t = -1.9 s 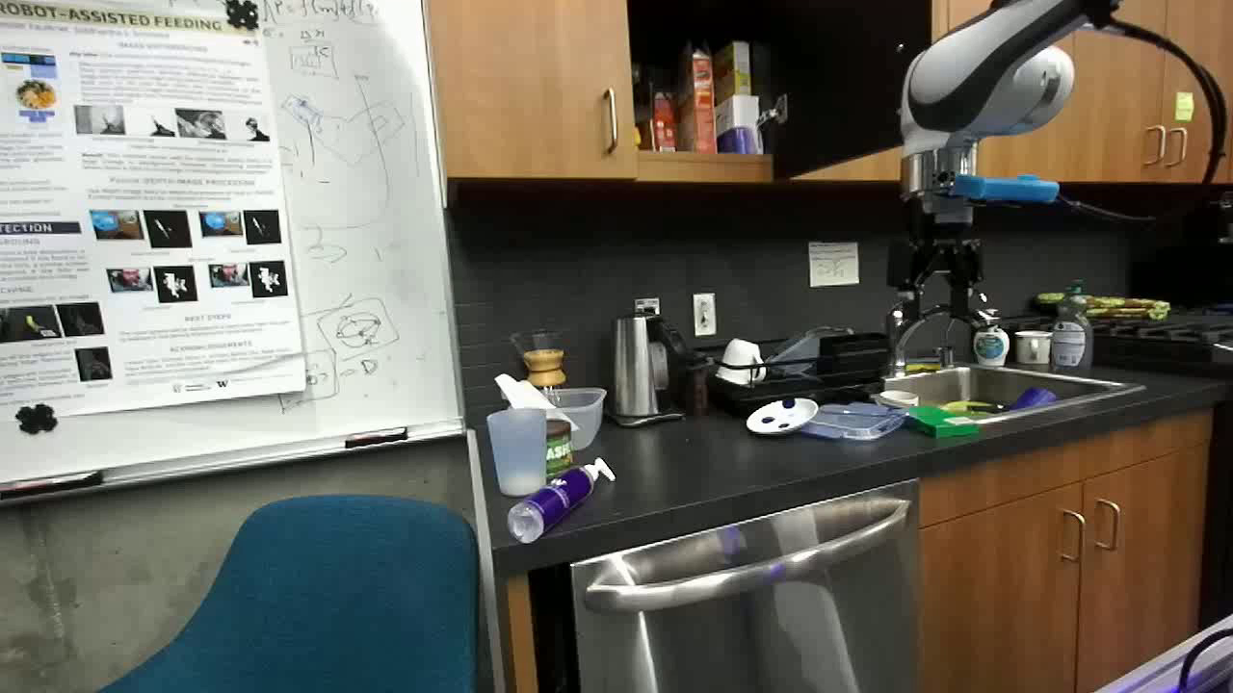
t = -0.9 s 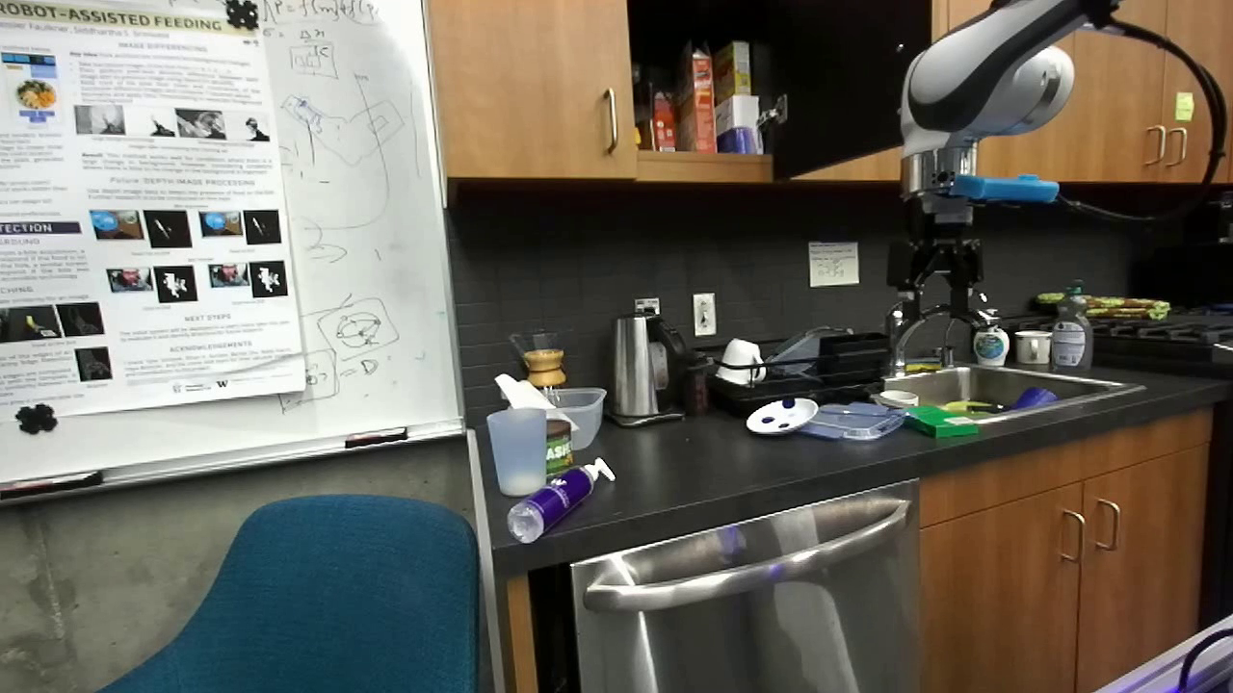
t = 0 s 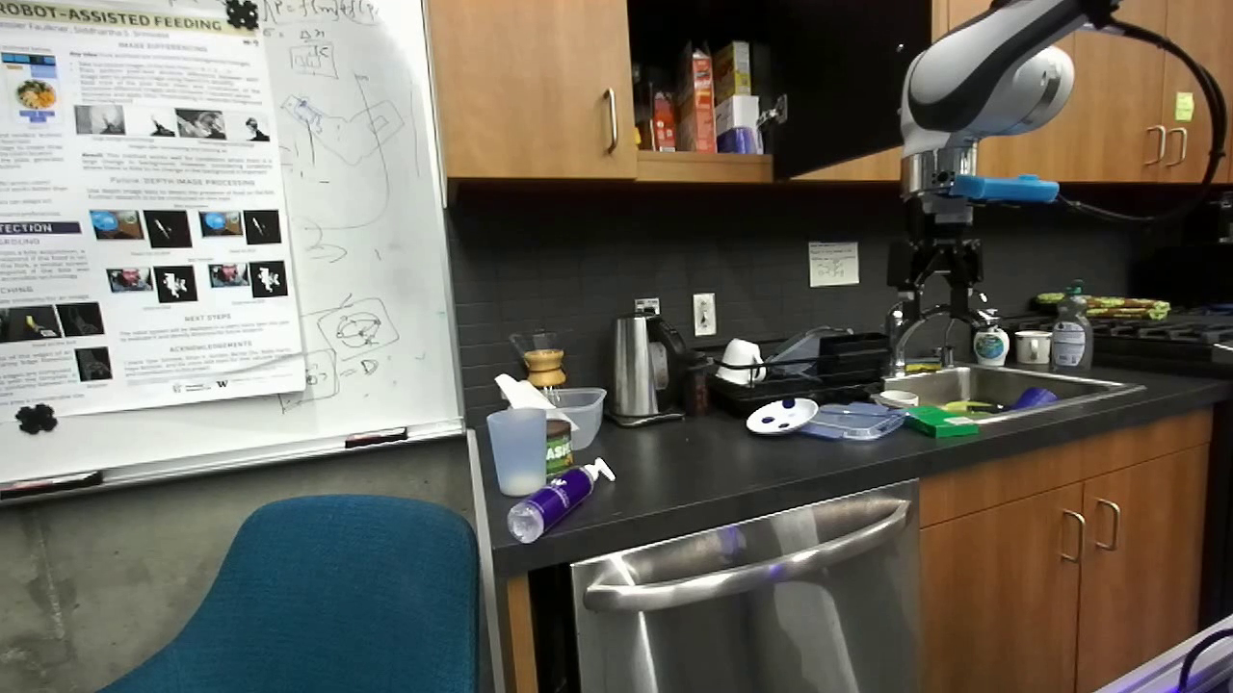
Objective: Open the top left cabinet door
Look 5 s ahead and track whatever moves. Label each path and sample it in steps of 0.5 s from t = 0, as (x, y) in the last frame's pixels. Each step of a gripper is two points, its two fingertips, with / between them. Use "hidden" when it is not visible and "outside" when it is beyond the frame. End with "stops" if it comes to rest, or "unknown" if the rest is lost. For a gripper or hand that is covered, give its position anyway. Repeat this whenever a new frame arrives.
gripper: (957, 317)/(913, 321) (957, 317)/(913, 321) (957, 317)/(913, 321) (957, 317)/(913, 321) (957, 317)/(913, 321) (954, 316)/(910, 320) (913, 323)/(873, 334) (862, 312)/(828, 333) (815, 267)/(778, 288) (812, 264)/(774, 286) (804, 257)/(766, 279)

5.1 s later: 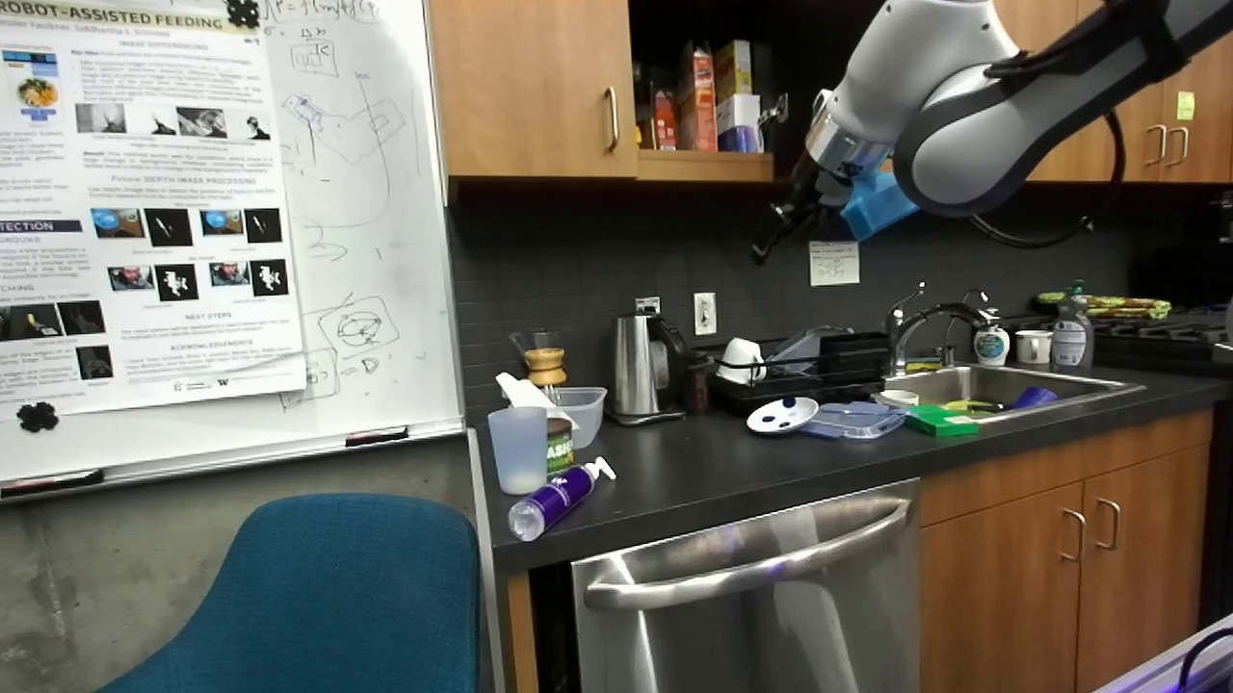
gripper: (796, 243)/(756, 263) (770, 150)/(723, 168) (725, 66)/(674, 95) (717, 42)/(666, 75) (709, 14)/(658, 50) outside outside outside outside outside/(626, 11) outside/(614, 31)

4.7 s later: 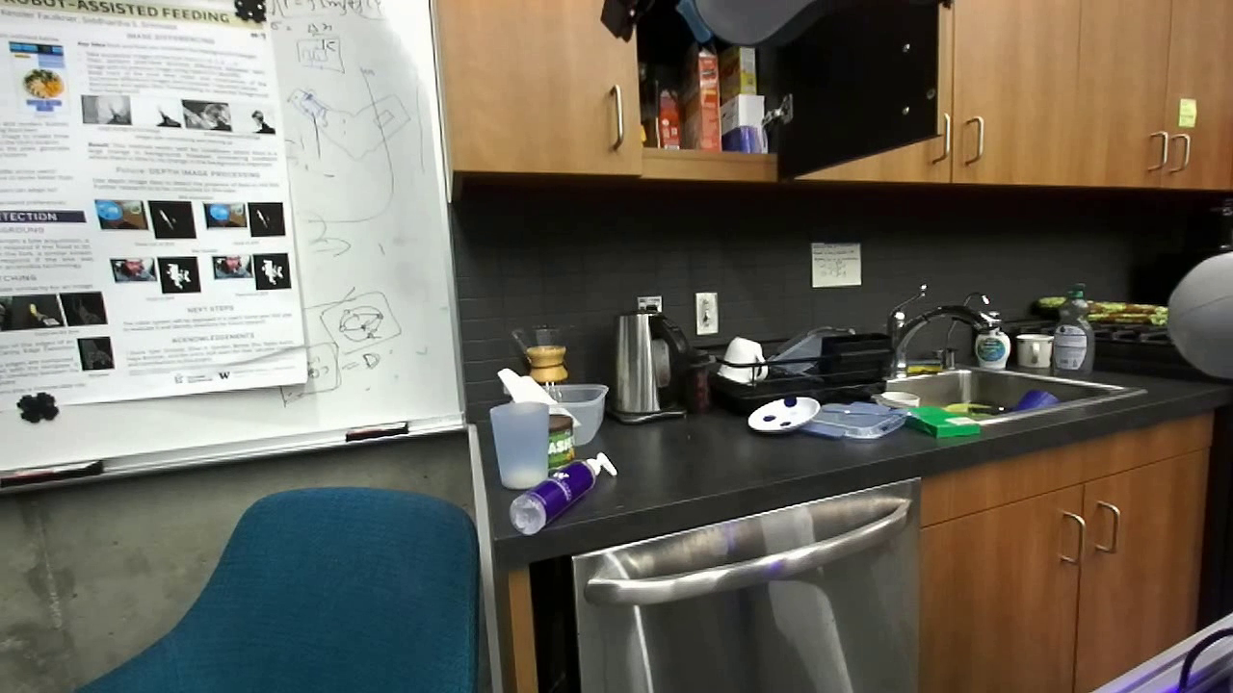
gripper: outside/(623, 36) outside/(606, 8) outside/(607, 10) outside/(619, 25) (663, 9)/(621, 53) (661, 21)/(619, 63) stops

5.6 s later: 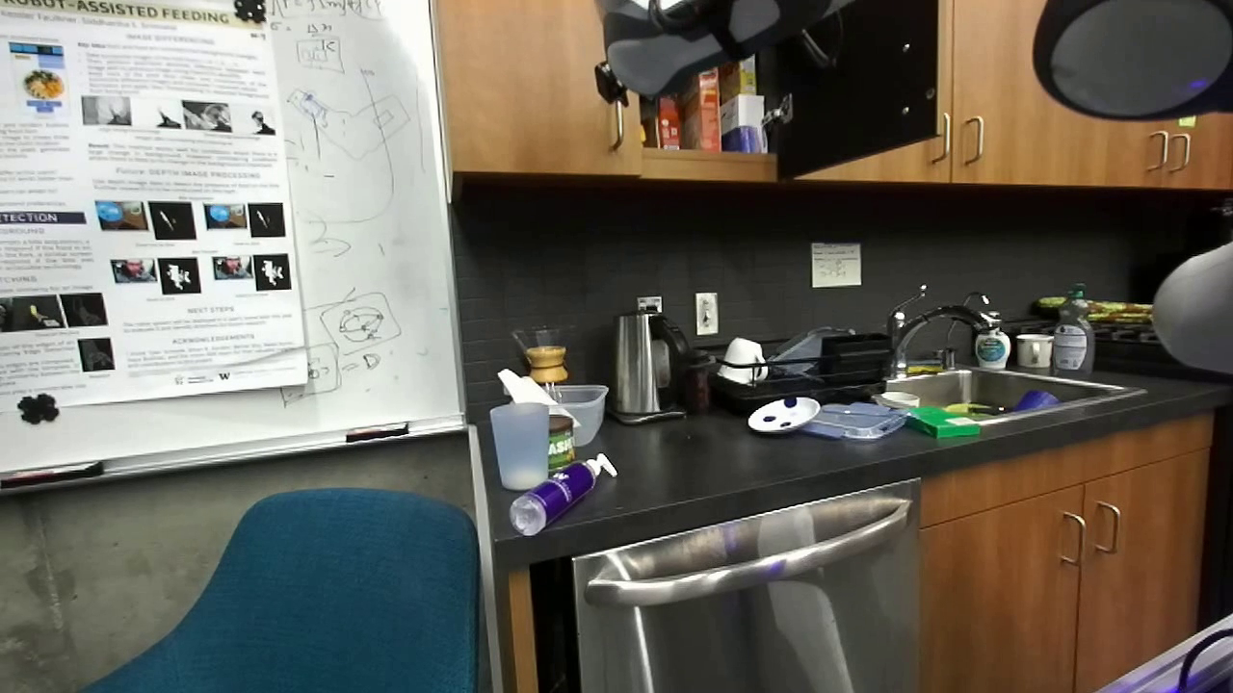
gripper: (666, 63)/(626, 101) (651, 72)/(612, 106) (653, 99)/(615, 130) (658, 104)/(620, 135) (652, 102)/(612, 131) (642, 112)/(617, 128) (623, 118)/(622, 118) (627, 114)/(618, 119) (640, 108)/(607, 123) (633, 114)/(615, 121) (624, 118)/(615, 121)

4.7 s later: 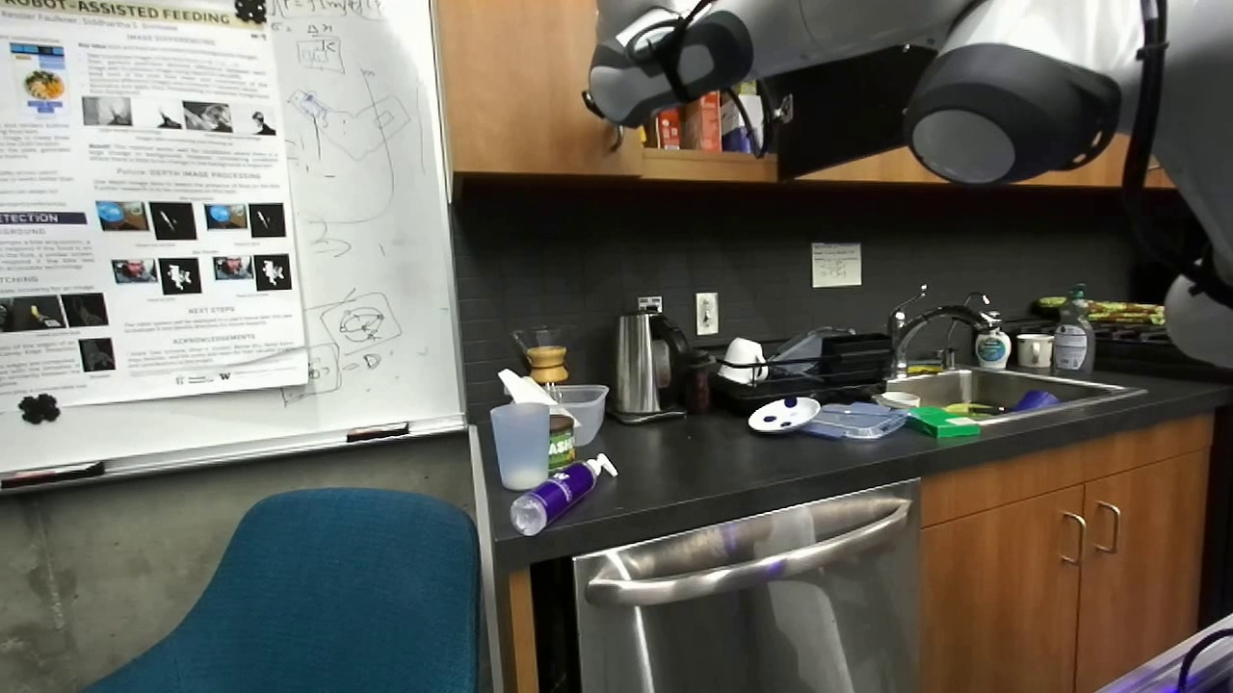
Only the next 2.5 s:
gripper: (625, 117)/(615, 121) (624, 118)/(616, 120) (625, 114)/(617, 116) (628, 107)/(619, 109) (629, 100)/(620, 103) (631, 92)/(622, 95)

